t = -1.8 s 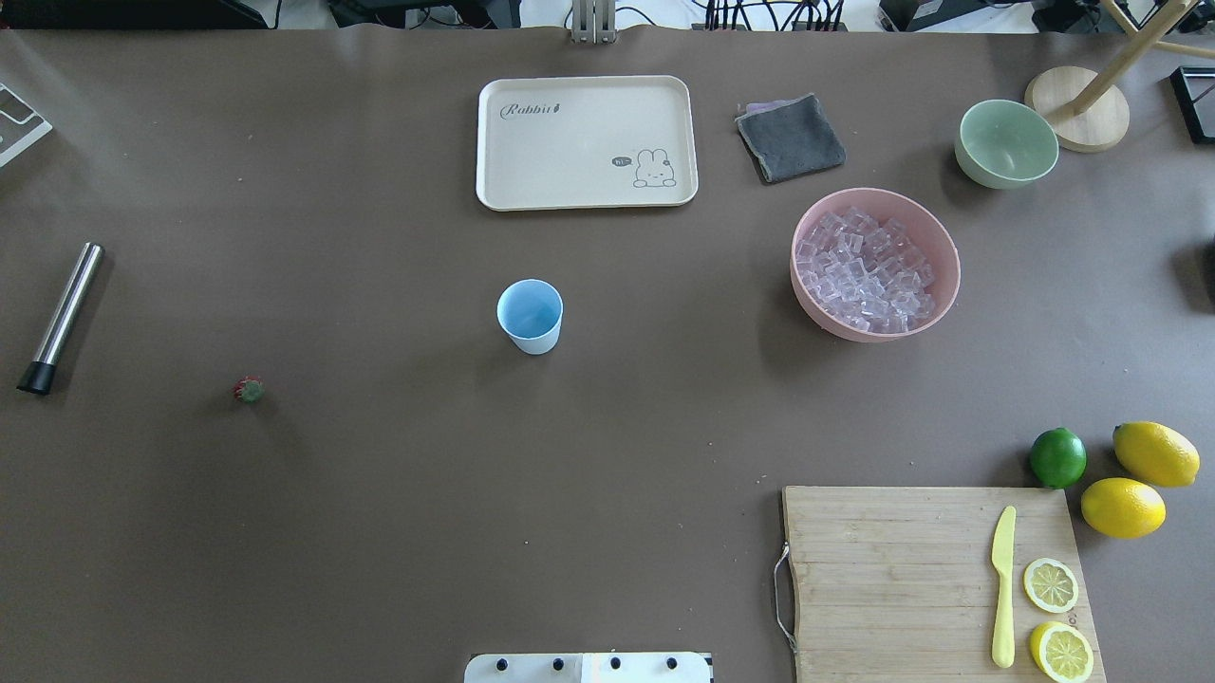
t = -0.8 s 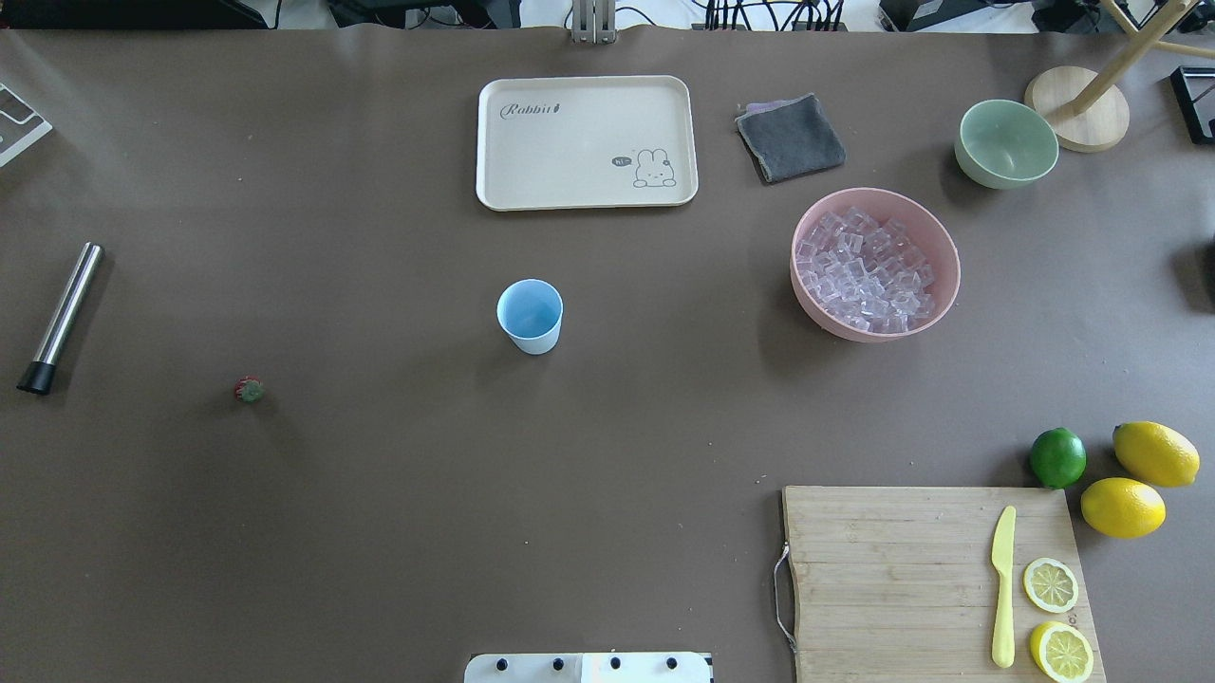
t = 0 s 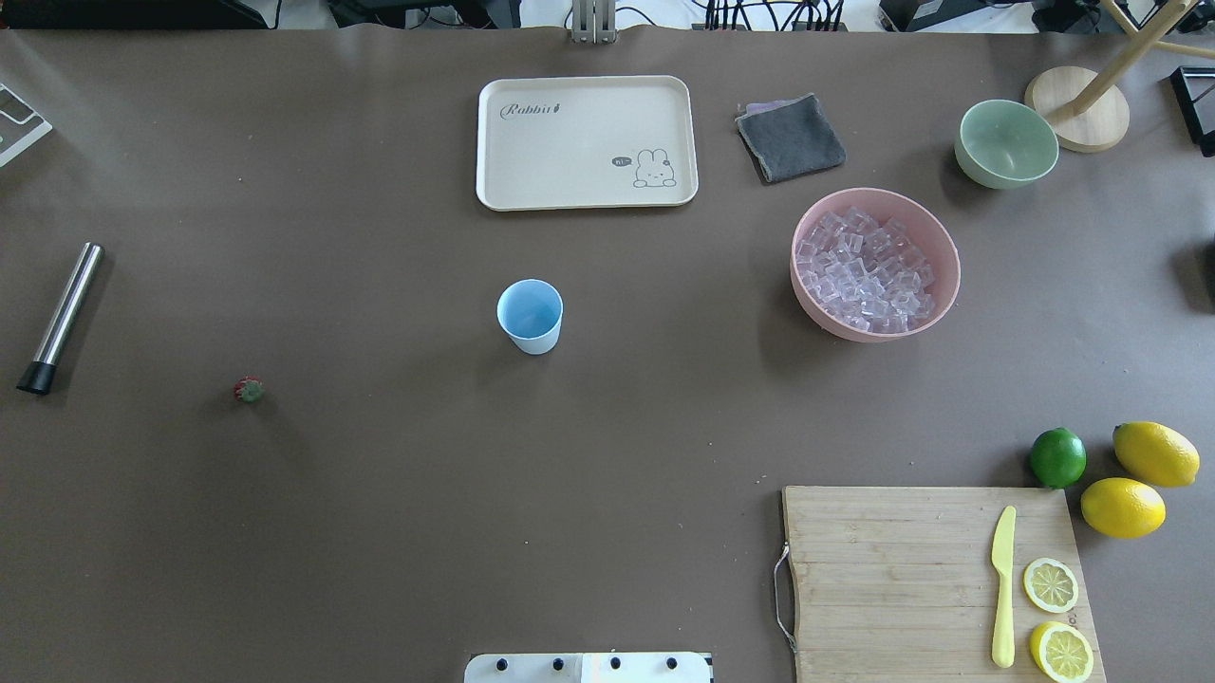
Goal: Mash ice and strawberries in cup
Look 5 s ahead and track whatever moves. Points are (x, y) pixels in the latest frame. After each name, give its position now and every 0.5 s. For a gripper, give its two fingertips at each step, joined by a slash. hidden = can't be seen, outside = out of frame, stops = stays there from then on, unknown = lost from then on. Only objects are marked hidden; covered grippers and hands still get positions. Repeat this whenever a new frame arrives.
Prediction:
robot's right gripper: (1206, 150)/outside (1082, 147)/(1154, 149) (862, 186)/(937, 191) (817, 244)/(888, 242) (818, 258)/(888, 252) (827, 271)/(896, 264) (832, 277)/(900, 269) (820, 276)/(888, 269) stops

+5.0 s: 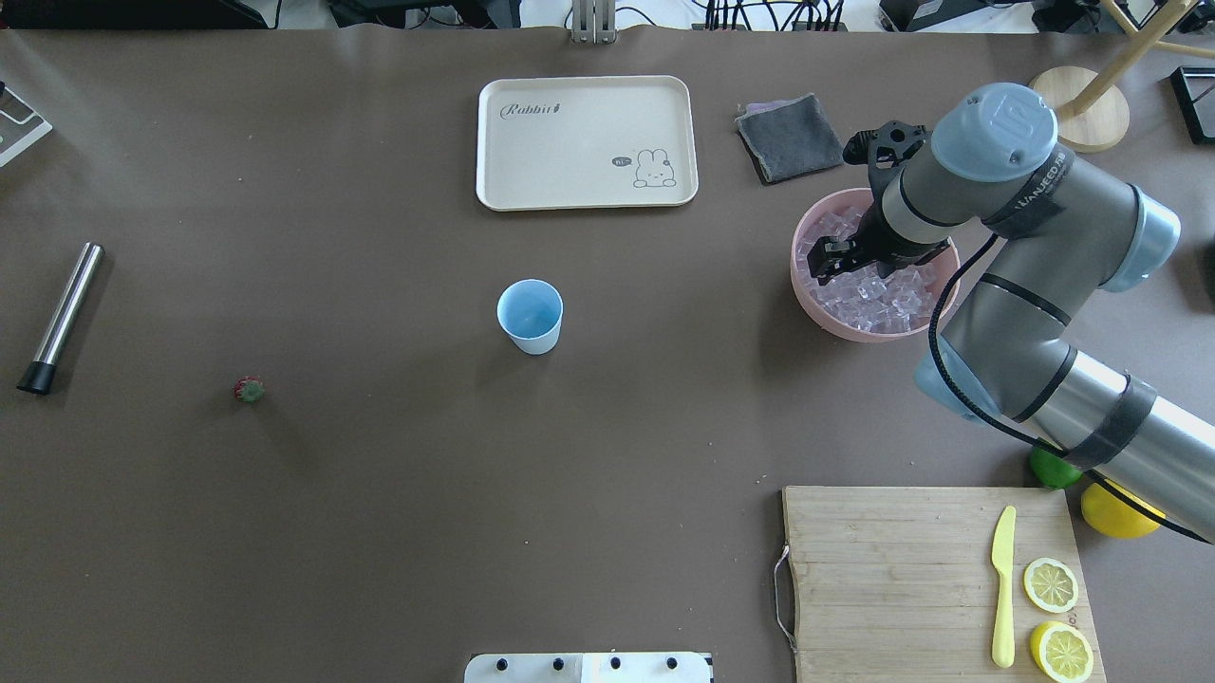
clear ice cube: (849, 275) (849, 276) (850, 276) (850, 277) (850, 277) (850, 277) (850, 277) (850, 278) (850, 280) (853, 281) (820, 269)
robot's right gripper: (822, 277)/(879, 270) (824, 278)/(875, 272) (833, 277)/(861, 273) (839, 274)/(857, 272) (836, 272)/(863, 269) (853, 270)/(858, 269) (839, 271)/(869, 268) (830, 275)/(872, 270) (831, 278)/(863, 274) (840, 278)/(859, 276) (844, 270)/(860, 268)

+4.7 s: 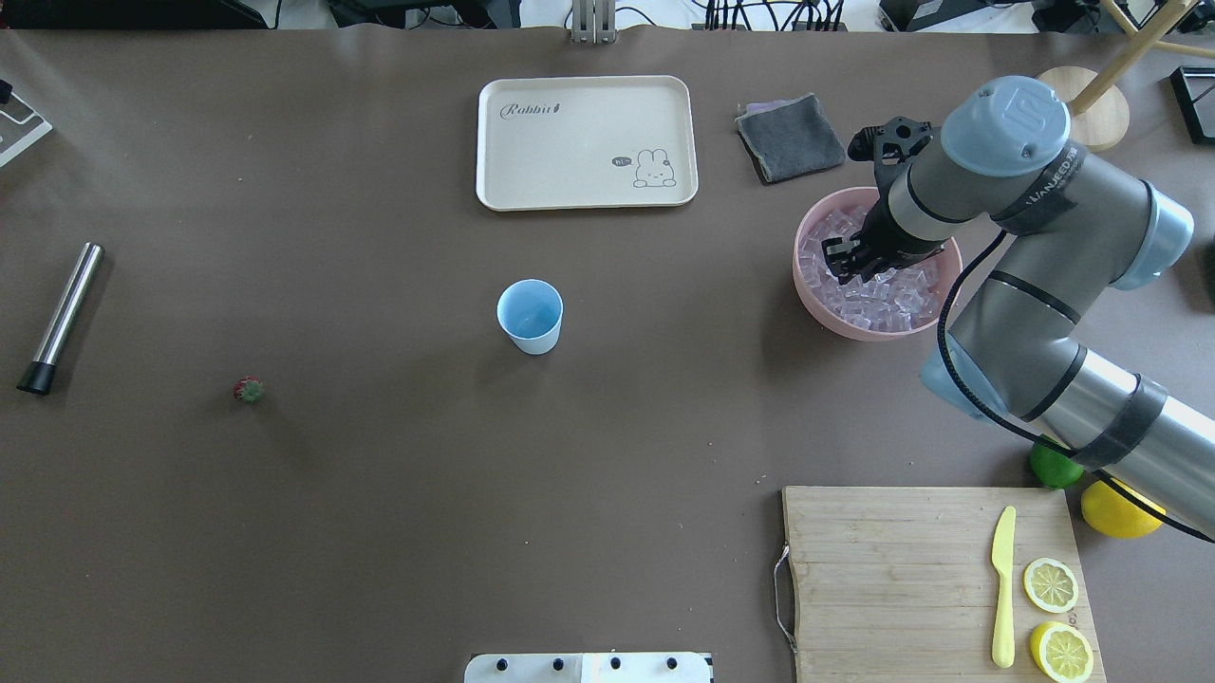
clear ice cube: (854, 281) (789, 258) (723, 235) (579, 266) (519, 282) (514, 288) (520, 299) (529, 321) stops
robot's left gripper: outside/(3, 94) outside/(4, 95) outside/(11, 97) outside/(26, 100) outside/(46, 113) outside/(55, 119) outside/(59, 117) outside/(64, 120) (11, 100)/(81, 119) (22, 102)/(90, 123) (29, 98)/(97, 119)
robot's right gripper: (842, 276)/(859, 274) (849, 251)/(866, 250) (746, 217)/(765, 217) (573, 251)/(593, 252) (502, 272)/(521, 273) (507, 276)/(526, 276) (504, 268)/(540, 269) (640, 161)/(716, 168) (803, 187)/(875, 180) (834, 243)/(898, 223) (820, 267)/(878, 245)

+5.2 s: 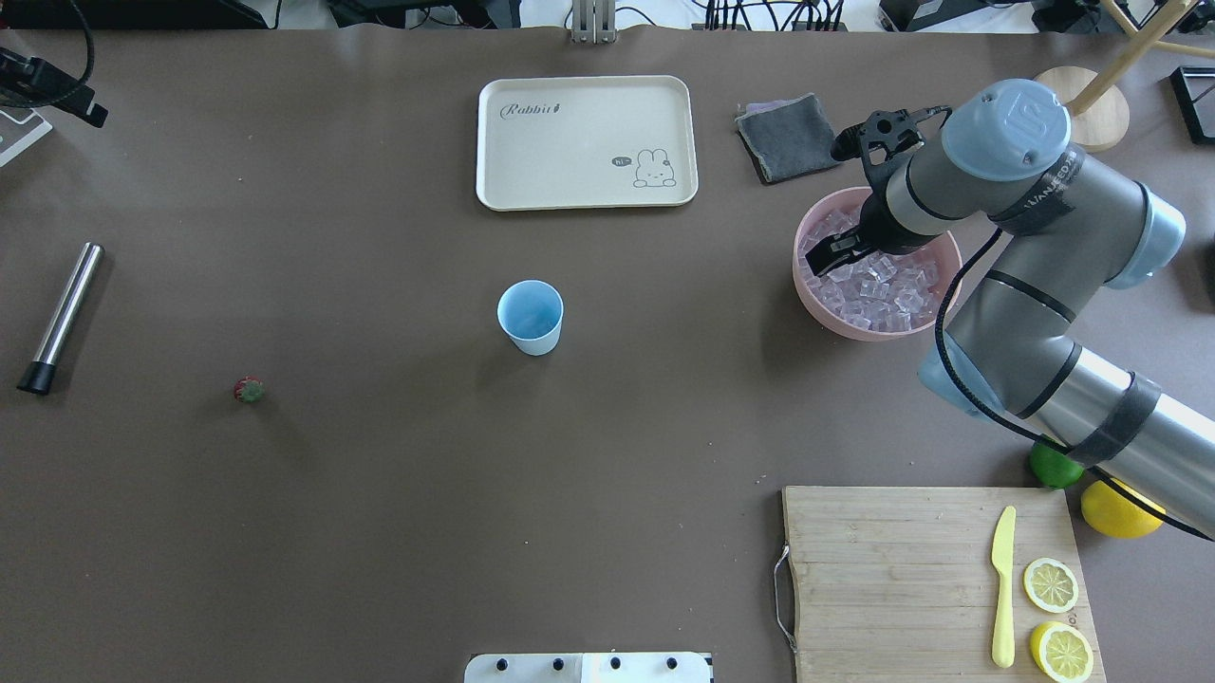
robot's right gripper: (820, 268)/(876, 247) (817, 267)/(871, 246) (819, 266)/(868, 248) (828, 265)/(860, 253) (826, 264)/(858, 252) (827, 260)/(851, 252) (841, 255)/(841, 255) (842, 253)/(845, 252) (823, 261)/(871, 246) (818, 266)/(871, 249) (816, 273)/(865, 256)

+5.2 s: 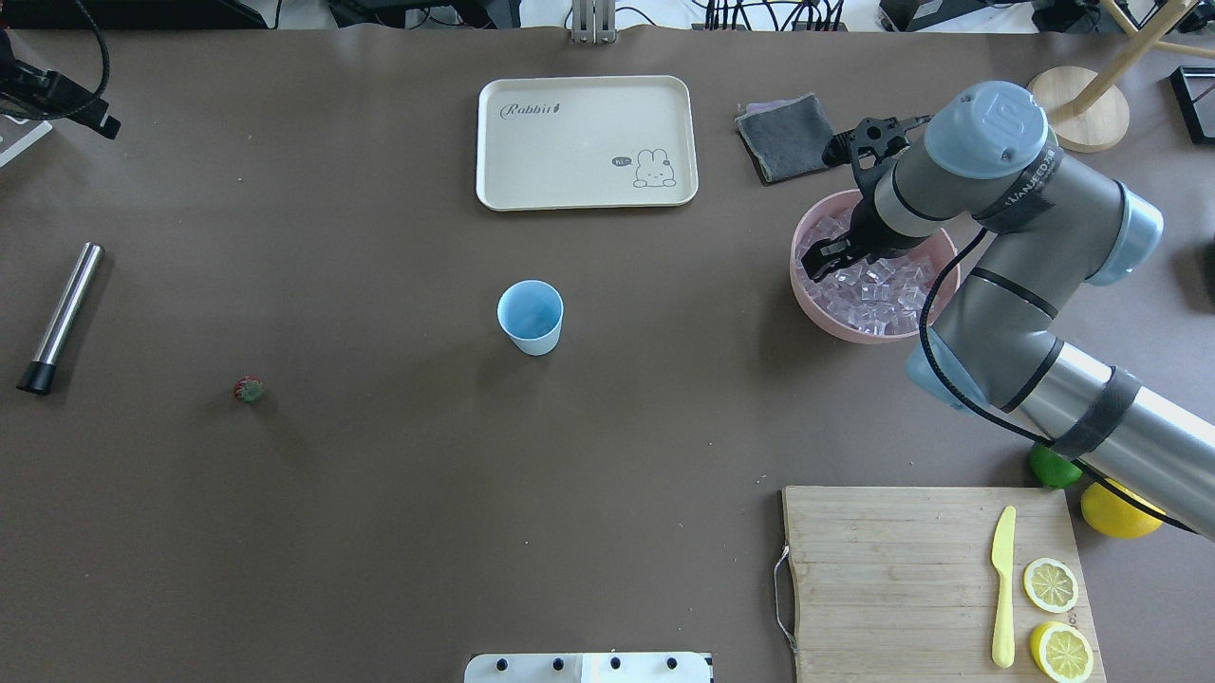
clear ice cube: (835, 275) (835, 275) (835, 277) (837, 277) (839, 277) (841, 274) (840, 268) (808, 249) (697, 220) (579, 264) (530, 293)
robot's right gripper: (816, 273)/(866, 256) (817, 275)/(867, 258) (820, 275)/(864, 260) (823, 272)/(857, 261) (824, 271)/(854, 262) (832, 271)/(849, 265) (833, 268)/(850, 263) (802, 239)/(820, 234) (679, 208)/(700, 205) (558, 255)/(579, 254) (520, 277)/(541, 276)

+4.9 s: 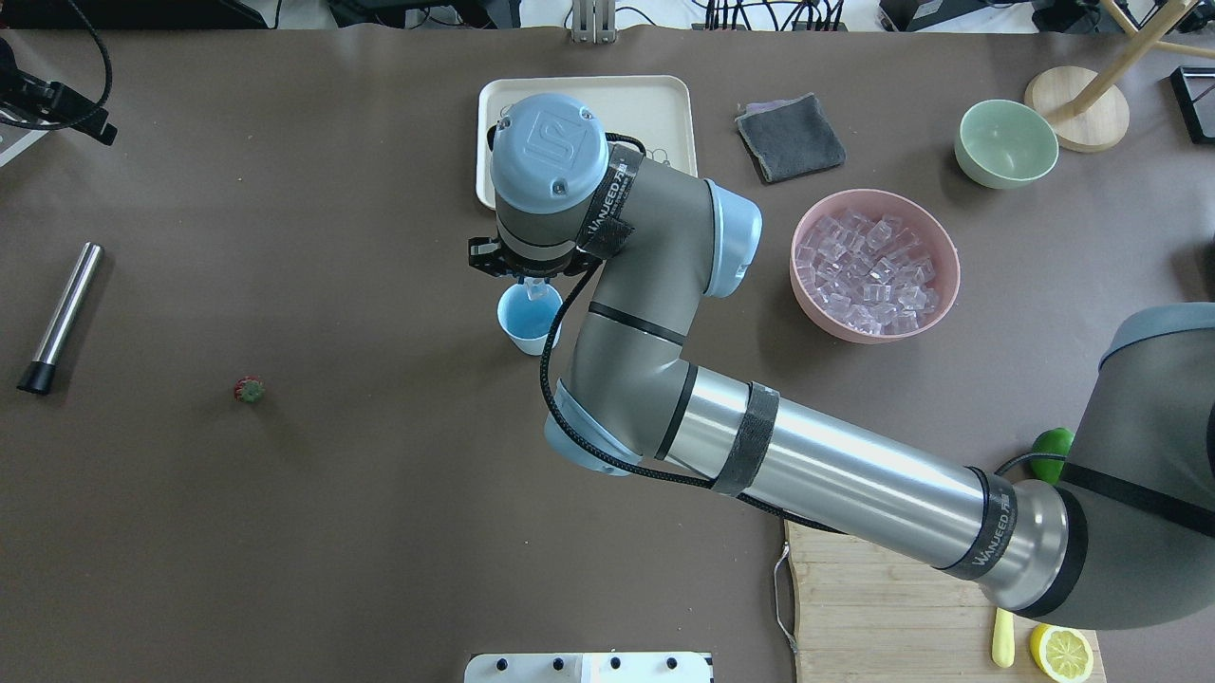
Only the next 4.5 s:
clear ice cube: (535, 288) (529, 299) (528, 307) (528, 317) stops
robot's left gripper: (39, 114)/(108, 136) (42, 110)/(111, 132) (44, 106)/(114, 128) (51, 110)/(120, 132) (66, 117)/(134, 139) (76, 116)/(143, 139) (83, 119)/(149, 142) (89, 123)/(154, 146) stops
robot's right gripper: (525, 272)/(546, 272) (519, 284)/(539, 284) (503, 270)/(556, 270) (613, 172)/(692, 178) (820, 188)/(887, 173) (847, 214)/(913, 195) (834, 251)/(897, 228) (839, 275)/(900, 249) (842, 283)/(896, 259) (852, 276)/(871, 267)

